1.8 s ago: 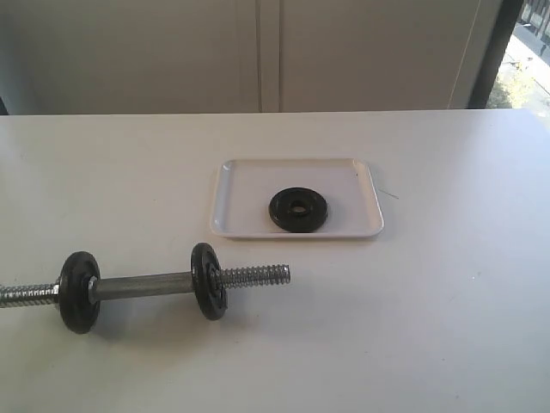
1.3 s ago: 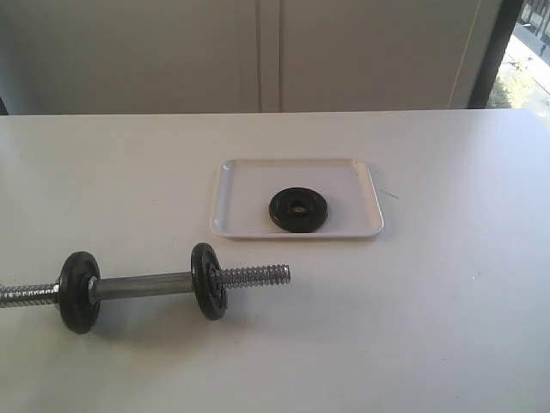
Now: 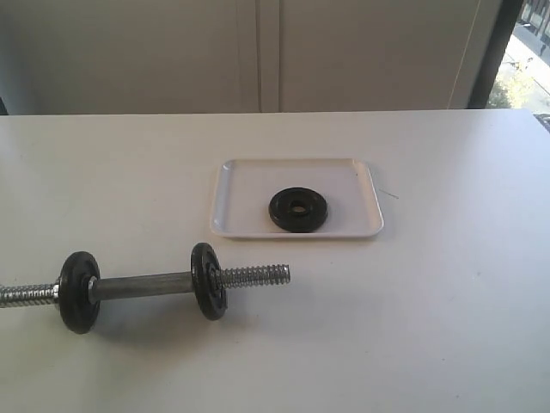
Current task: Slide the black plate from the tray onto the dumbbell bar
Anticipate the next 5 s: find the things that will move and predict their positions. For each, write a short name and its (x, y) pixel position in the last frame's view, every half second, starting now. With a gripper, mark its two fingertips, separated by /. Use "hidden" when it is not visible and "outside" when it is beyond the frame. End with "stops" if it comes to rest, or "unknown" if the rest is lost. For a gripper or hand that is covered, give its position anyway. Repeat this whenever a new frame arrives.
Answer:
robot's left gripper: outside outside (56, 276)/(58, 279) (101, 285)/(100, 289) (128, 233)/(127, 304) (136, 236)/(138, 305) (151, 259)/(151, 325) (156, 263)/(158, 327) (160, 264)/(164, 321) (161, 264)/(165, 320) (161, 271)/(163, 317)

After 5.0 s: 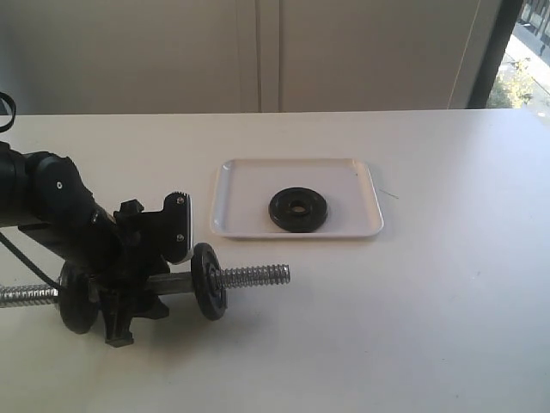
dumbbell with threaded chrome bar: (143, 286) (143, 286) (143, 288) (137, 293) (132, 292) (134, 286) stops
robot's left gripper: (161, 271)/(163, 317) (161, 281)/(163, 308) (161, 280)/(162, 307) (155, 287)/(155, 314) (153, 282)/(153, 310) (153, 272)/(154, 301) stops

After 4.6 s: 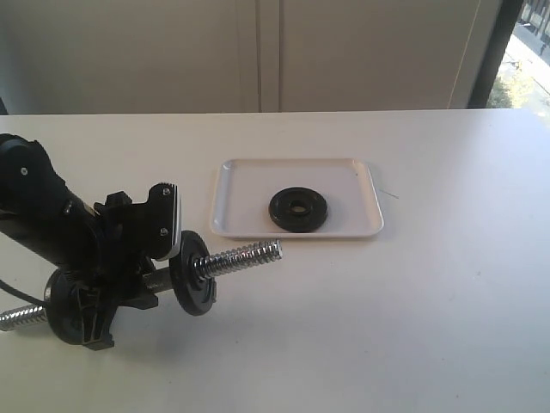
black weight plate: (298, 209) (298, 209) (298, 209) (298, 209) (298, 209) (298, 209) (304, 207) (306, 208) (313, 187) (317, 135) (340, 127)
robot's right gripper: outside (527, 92)/(527, 92) (333, 129)/(333, 129) (289, 146)/(289, 146) (258, 178)/(315, 155) (266, 187)/(325, 165) (273, 214)/(329, 198) (279, 222)/(332, 208) (287, 215)/(342, 203) (281, 131)/(345, 124) (298, 120)/(373, 114)

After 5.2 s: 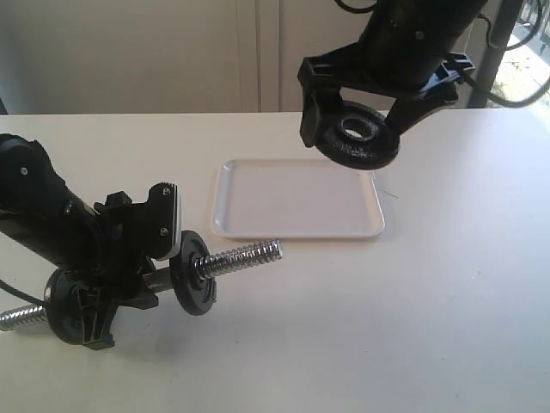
black weight plate: (356, 135) (327, 190) (305, 200) (280, 226) (304, 227) (302, 236) (295, 237) (283, 240) (278, 241) stops
robot's right gripper: (305, 136)/(383, 129) (265, 192)/(334, 195) (266, 193)/(315, 203) (249, 213)/(289, 231) (276, 211)/(311, 237) (276, 216)/(310, 249) (263, 213)/(296, 249) (248, 227)/(287, 258) (244, 221)/(282, 254) stops

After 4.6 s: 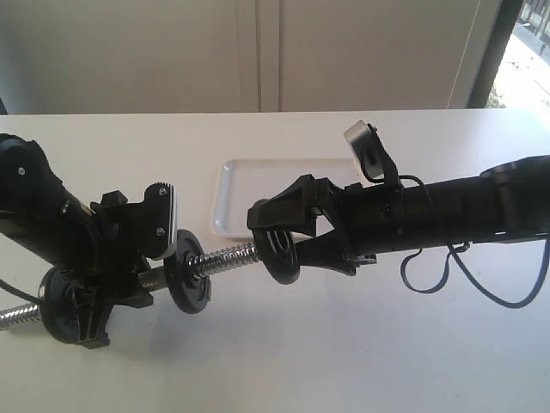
black weight plate: (274, 242) (275, 241) (274, 241) (270, 242) (260, 250) (242, 258) (224, 267) (216, 265) (200, 271) (202, 273) (210, 273)
robot's right gripper: (244, 222)/(282, 254) (246, 222)/(287, 253) (246, 220)/(287, 251) (241, 221)/(280, 252) (228, 234)/(269, 264) (224, 245)/(263, 278) (186, 253)/(236, 277) (174, 255)/(227, 275) (170, 257)/(228, 278) (173, 264)/(230, 282) (206, 270)/(258, 287)

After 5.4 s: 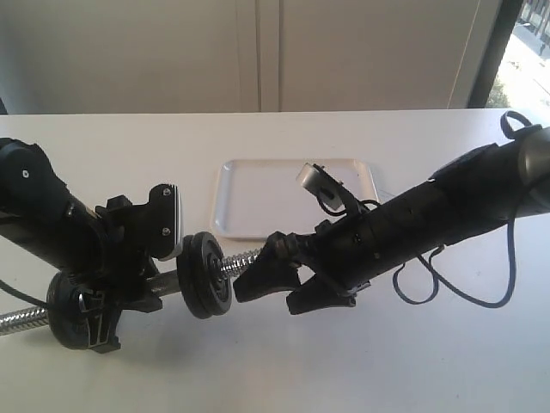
black weight plate: (211, 274) (211, 276) (211, 278) (218, 284) (223, 289) (222, 286) (221, 287) (219, 295) (219, 299) (221, 298) (250, 282)
dumbbell with threaded chrome bar: (135, 291) (135, 293) (135, 294) (140, 299) (143, 303) (143, 299) (142, 300) (140, 306) (139, 309) (141, 307) (174, 291)
robot's left gripper: (156, 275)/(158, 304) (155, 278)/(157, 306) (155, 280)/(157, 309) (161, 295)/(164, 322) (163, 293)/(167, 320) (169, 283)/(175, 316) (164, 303)/(168, 334) (159, 313)/(160, 339) (157, 312)/(156, 337) (159, 307)/(158, 333) (190, 287)/(189, 313)
robot's right gripper: (234, 295)/(284, 308) (270, 284)/(270, 284) (320, 239)/(320, 239) (445, 281)/(445, 281) (449, 280)/(449, 280) (449, 280)/(449, 280) (450, 280)/(450, 280) (450, 277)/(451, 277) (450, 282)/(450, 282) stops

